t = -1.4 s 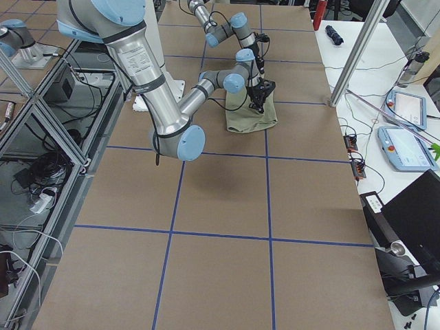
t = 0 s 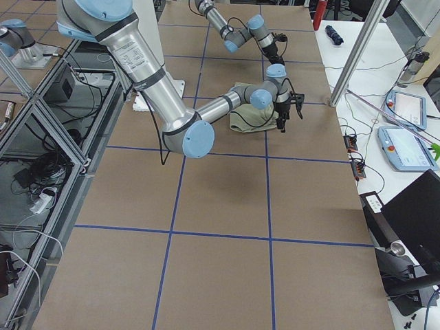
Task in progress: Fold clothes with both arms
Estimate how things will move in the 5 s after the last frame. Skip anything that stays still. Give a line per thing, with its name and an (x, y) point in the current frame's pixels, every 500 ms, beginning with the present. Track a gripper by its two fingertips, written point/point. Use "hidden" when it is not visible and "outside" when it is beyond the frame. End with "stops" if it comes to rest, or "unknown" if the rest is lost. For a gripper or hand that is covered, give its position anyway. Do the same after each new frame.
robot's left gripper: (280, 72)/(284, 73) (278, 51)/(279, 53) (278, 26)/(277, 29) (279, 2)/(277, 6) outside outside outside outside outside outside outside
robot's right gripper: (287, 121)/(284, 132) (291, 135)/(289, 150) (290, 164)/(292, 183) (284, 186)/(288, 208) (277, 191)/(281, 214) (271, 195)/(274, 218) (268, 194)/(271, 217) (267, 195)/(270, 217) (267, 194)/(270, 216) (265, 196)/(268, 218) (265, 200)/(268, 222)

